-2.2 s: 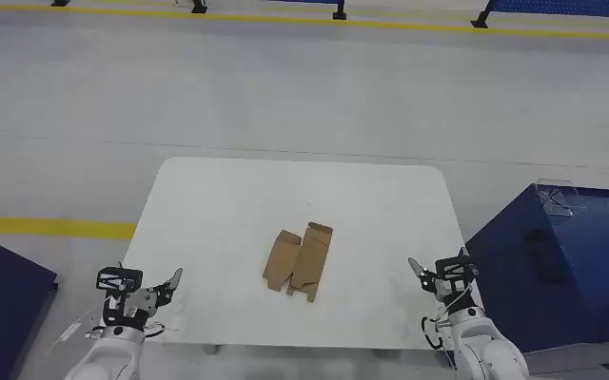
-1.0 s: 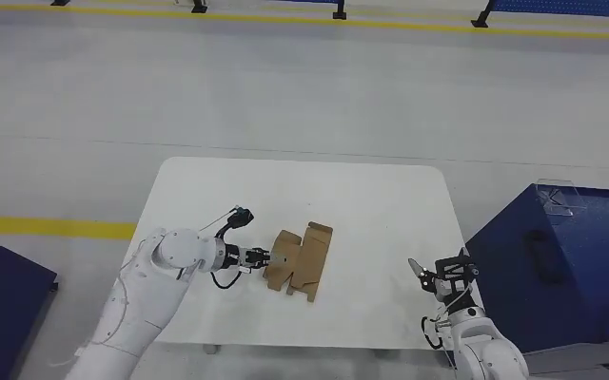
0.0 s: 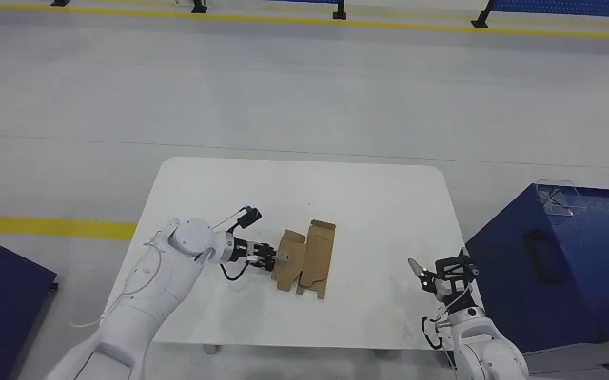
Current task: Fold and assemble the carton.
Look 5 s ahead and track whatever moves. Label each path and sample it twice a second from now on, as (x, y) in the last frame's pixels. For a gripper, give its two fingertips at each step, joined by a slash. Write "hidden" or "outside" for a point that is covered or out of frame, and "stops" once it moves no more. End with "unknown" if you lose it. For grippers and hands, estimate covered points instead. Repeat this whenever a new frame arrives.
brown cardboard carton: (304, 259) (308, 254) (311, 249) (316, 249) (322, 252) (331, 258) (341, 267) (341, 262) (348, 258) (363, 257) (375, 255)
robot's left gripper: (275, 262)/(289, 257) (281, 264)/(295, 258) (291, 255)/(292, 255) (292, 255)/(292, 255) (293, 262)/(293, 262) (304, 261)/(304, 261) (315, 270)/(315, 270) (304, 257)/(302, 251) (248, 238)/(230, 219) stops
robot's right gripper: (406, 262)/(462, 251) (406, 262)/(462, 251) (406, 262)/(462, 251) (406, 262)/(462, 251) (400, 264)/(454, 252) (382, 266)/(381, 280) (363, 256)/(354, 275) (359, 262)/(359, 262) (366, 259)/(366, 259) (392, 262)/(391, 262) (412, 269)/(411, 268)

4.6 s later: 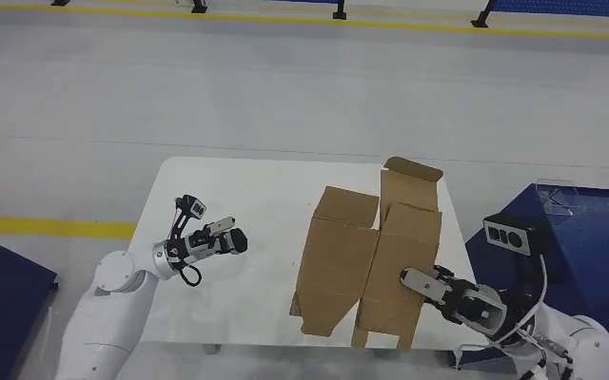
brown cardboard carton: (367, 256) (377, 255) (391, 225) (405, 195) (416, 207) (393, 226) (377, 236) (379, 249) (382, 263) (438, 247) (389, 245)
robot's right gripper: (399, 273)/(398, 273) (412, 259)/(411, 259) (396, 241)/(396, 243) (371, 243)/(371, 244) (456, 213)/(454, 214) (388, 261)/(387, 259) (391, 257)/(390, 256) (510, 233)/(513, 232) (388, 294)/(389, 295) (510, 274)/(512, 273) (360, 283)/(360, 282)

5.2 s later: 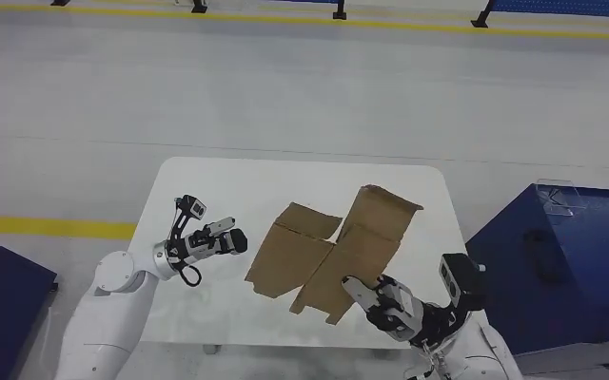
brown cardboard carton: (331, 254) (329, 251) (338, 250) (347, 249) (368, 234) (367, 232) (341, 250) (331, 259) (308, 276) (302, 282) (295, 277)
robot's left gripper: (248, 238)/(231, 220) (248, 238)/(231, 220) (248, 238)/(231, 220) (248, 238)/(231, 220) (248, 238)/(231, 220) (248, 238)/(231, 220) (248, 238)/(231, 220) (248, 226)/(210, 195) (275, 278)/(260, 248) (279, 272)/(278, 271) (270, 268)/(270, 268)
robot's right gripper: (343, 280)/(343, 278) (344, 276)/(344, 275) (406, 229)/(404, 229) (361, 269)/(361, 270) (409, 216)/(408, 217) (377, 246)/(376, 246) (367, 248)/(367, 248) (350, 261)/(350, 261) (328, 278)/(328, 278) (321, 283)/(321, 284) (356, 242)/(343, 273)

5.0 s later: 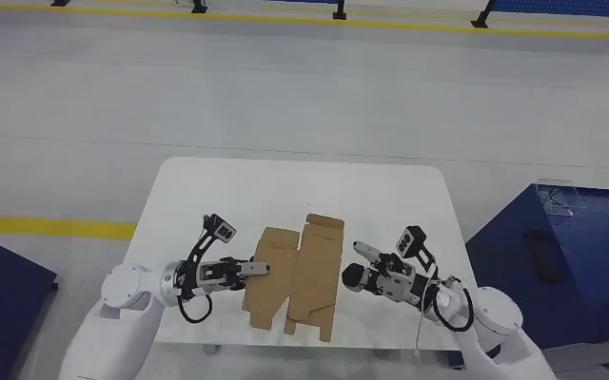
brown cardboard carton: (295, 277) (300, 287) (301, 285) (300, 277) (299, 269) (296, 261) (297, 264) (302, 267) (308, 270) (312, 268) (310, 260)
robot's left gripper: (270, 268)/(270, 268) (276, 280)/(275, 280) (278, 281)/(276, 281) (279, 286)/(255, 277) (244, 258)/(221, 263) (238, 230)/(262, 285) (273, 261)/(284, 324) (293, 288)/(295, 361) (298, 288)/(302, 357) (299, 283)/(306, 352) (280, 272)/(287, 341)
robot's right gripper: (356, 242)/(343, 273) (355, 228)/(335, 270) (334, 250)/(334, 251) (334, 250)/(334, 251) (329, 241)/(329, 242) (325, 234)/(325, 234) (322, 232)/(322, 232) (315, 234)/(315, 234) (306, 246)/(306, 246) (307, 243)/(307, 243) (330, 221)/(329, 222)

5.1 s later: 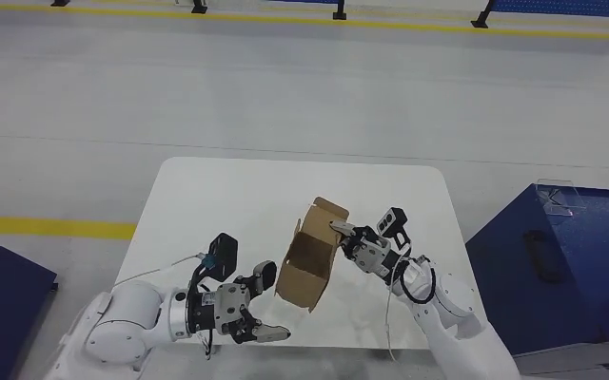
brown cardboard carton: (309, 257) (322, 239) (320, 246) (318, 253) (312, 253) (304, 252) (296, 250) (294, 255) (300, 267) (306, 273) (311, 270)
robot's left gripper: (280, 272)/(287, 341) (256, 239)/(284, 309) (225, 234)/(291, 279) (241, 231)/(309, 275) (266, 230)/(304, 255) (284, 240)/(284, 240) (286, 240)/(287, 241) (273, 227)/(273, 227) (289, 250)/(289, 250) (297, 272)/(297, 272) (303, 274)/(303, 273)
robot's right gripper: (330, 221)/(329, 222) (344, 204)/(344, 204) (339, 204)/(339, 205) (326, 218)/(326, 218) (321, 224)/(321, 225) (352, 201)/(321, 241) (389, 185)/(344, 231) (427, 198)/(362, 245) (398, 204)/(342, 248) (412, 192)/(356, 233) (379, 213)/(337, 259)

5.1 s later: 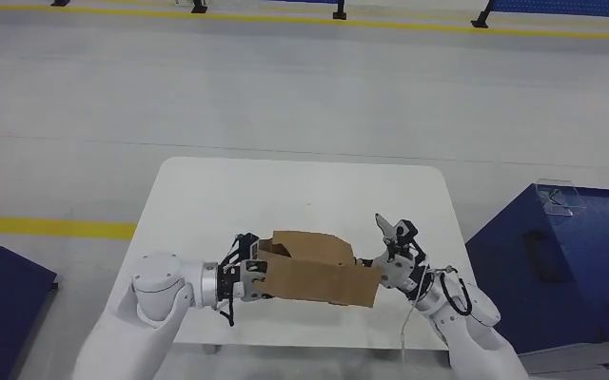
brown cardboard carton: (312, 270) (318, 275) (324, 282) (328, 278) (335, 278) (342, 278) (348, 278) (350, 278) (352, 276) (353, 261) (366, 243)
robot's left gripper: (306, 277)/(306, 276) (310, 281)/(310, 281) (314, 289)/(314, 288) (314, 287)/(314, 286) (289, 285)/(288, 236) (271, 285)/(276, 256) (281, 290)/(285, 267) (285, 298)/(293, 268) (281, 287)/(285, 251) (267, 277)/(262, 238) (274, 335)/(253, 239)
robot's right gripper: (379, 214)/(335, 262) (374, 217)/(331, 270) (359, 226)/(325, 275) (330, 247)/(330, 248) (343, 236)/(342, 236) (348, 255)/(347, 256) (353, 259)/(353, 260) (363, 264)/(363, 264) (360, 257)/(359, 257) (360, 243)/(359, 243) (374, 248)/(374, 247)

